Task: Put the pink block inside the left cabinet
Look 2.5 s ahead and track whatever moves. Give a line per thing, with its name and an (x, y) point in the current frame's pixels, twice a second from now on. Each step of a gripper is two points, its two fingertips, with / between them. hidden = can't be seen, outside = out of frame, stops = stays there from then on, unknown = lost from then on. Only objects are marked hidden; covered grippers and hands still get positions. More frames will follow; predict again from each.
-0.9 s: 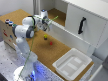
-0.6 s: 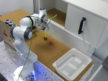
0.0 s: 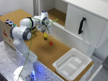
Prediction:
gripper: (49, 33)/(46, 30) (50, 38)/(47, 35) (51, 41)/(49, 37) (51, 42)/(50, 38) (52, 43)/(51, 39) (52, 42)/(52, 40)

